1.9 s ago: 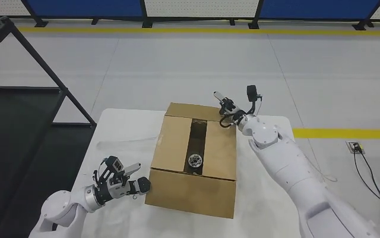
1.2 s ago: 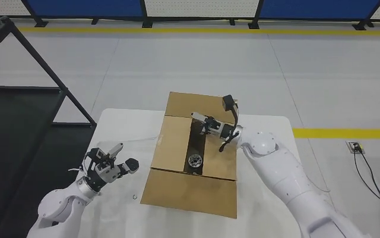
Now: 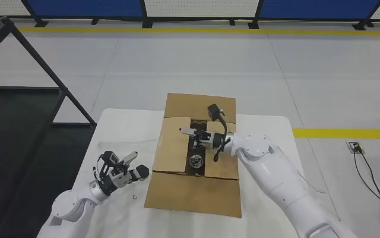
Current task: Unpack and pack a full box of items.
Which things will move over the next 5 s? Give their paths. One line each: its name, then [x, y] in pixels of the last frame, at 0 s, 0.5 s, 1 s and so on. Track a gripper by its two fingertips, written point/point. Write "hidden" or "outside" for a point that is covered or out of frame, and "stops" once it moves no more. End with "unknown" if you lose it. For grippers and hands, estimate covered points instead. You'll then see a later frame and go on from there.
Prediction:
robot's left gripper: [148, 170]/[135, 152] [128, 164]/[106, 147] [101, 158]/[64, 144] [106, 159]/[68, 145] [122, 159]/[95, 142] [125, 160]/[102, 142] [126, 162]/[106, 143] [126, 163]/[107, 144] [127, 163]/[107, 145] [129, 158]/[109, 143] [140, 153]/[121, 139]
robot's right gripper: [181, 128]/[187, 140] [166, 117]/[170, 129] [141, 117]/[153, 128] [132, 126]/[146, 134] [131, 129]/[144, 133] [147, 130]/[153, 126] [166, 126]/[168, 123] [174, 126]/[175, 124] [180, 125]/[180, 124] [185, 130]/[185, 127] [199, 138]/[199, 130]

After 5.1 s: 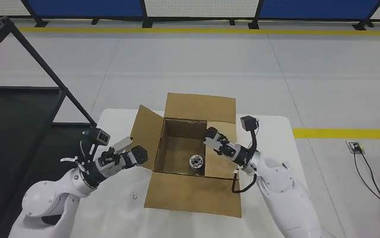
robot's left gripper: [146, 152]/[129, 138] [164, 150]/[160, 140] [182, 146]/[189, 130] [188, 145]/[194, 125] [189, 145]/[196, 124] [193, 140]/[199, 122] [200, 139]/[205, 121] [207, 138]/[212, 121] [216, 133]/[222, 118] [236, 135]/[248, 122] [241, 138]/[255, 124]
robot's right gripper: [205, 141]/[206, 132] [230, 150]/[226, 139] [251, 160]/[242, 148] [253, 160]/[243, 149] [253, 159]/[243, 149] [243, 167]/[235, 157] [239, 180]/[231, 166] [234, 184]/[227, 168] [234, 191]/[226, 171] [238, 209]/[229, 179] [244, 182]/[244, 161]

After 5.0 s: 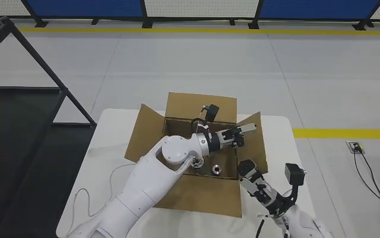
robot's left gripper: [241, 138]/[255, 124] [220, 131]/[227, 120] [187, 140]/[183, 133] [171, 151]/[163, 147] [162, 153]/[151, 150] [156, 151]/[143, 149] [155, 153]/[140, 152] [151, 157]/[134, 159] [150, 157]/[129, 158] [127, 159]/[90, 167] [114, 159]/[72, 167]
robot's right gripper: [242, 182]/[242, 162] [258, 164]/[259, 156] [252, 159]/[256, 152] [249, 147]/[256, 147] [238, 153]/[249, 152] [234, 161]/[243, 158] [228, 154]/[234, 145] [200, 151]/[214, 140] [185, 158]/[208, 141] [190, 152]/[216, 134] [194, 152]/[220, 136]

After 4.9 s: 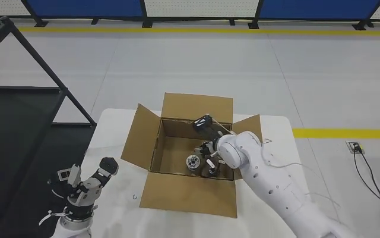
blue spray can: [206, 149] [206, 149] [202, 139] [216, 132] [243, 142] [270, 152] [290, 161] [287, 164] [286, 164] [286, 164] hidden
robot's left gripper: [114, 159]/[72, 167] [114, 159]/[72, 167] [114, 159]/[72, 167] [114, 159]/[72, 167] [114, 159]/[72, 167] [114, 159]/[72, 167] [114, 159]/[72, 167] [114, 159]/[72, 167] [114, 159]/[72, 167] [98, 155]/[50, 165] [83, 155]/[31, 165]
robot's right gripper: [194, 151]/[220, 135] [198, 149]/[210, 142] [196, 138]/[205, 133] [213, 133]/[224, 128] [243, 113]/[254, 111] [305, 141]/[316, 143] [287, 157]/[297, 157] [285, 160]/[294, 160] [277, 153]/[311, 155] [265, 118]/[307, 114] [196, 136]/[234, 117]

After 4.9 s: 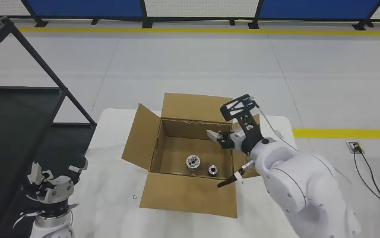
robot's right gripper: [206, 133]/[246, 114] [185, 156]/[217, 137] [184, 159]/[216, 141] [181, 163]/[208, 143] [179, 168]/[205, 150] [186, 167]/[200, 158] [184, 152]/[196, 146] [191, 154]/[206, 148] [191, 150]/[206, 144] [266, 147]/[283, 149] [286, 185]/[302, 186]

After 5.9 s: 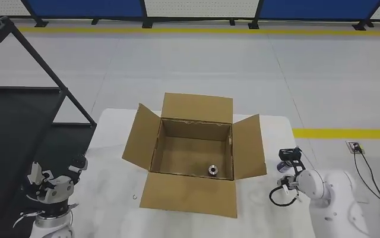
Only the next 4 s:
robot's right gripper: [280, 182]/[295, 182] [279, 184]/[295, 183] [271, 180]/[307, 180] [282, 157]/[318, 160] [223, 154]/[265, 137] [183, 145]/[219, 130] [193, 158]/[226, 148] [192, 161]/[224, 150] [192, 169]/[222, 159]

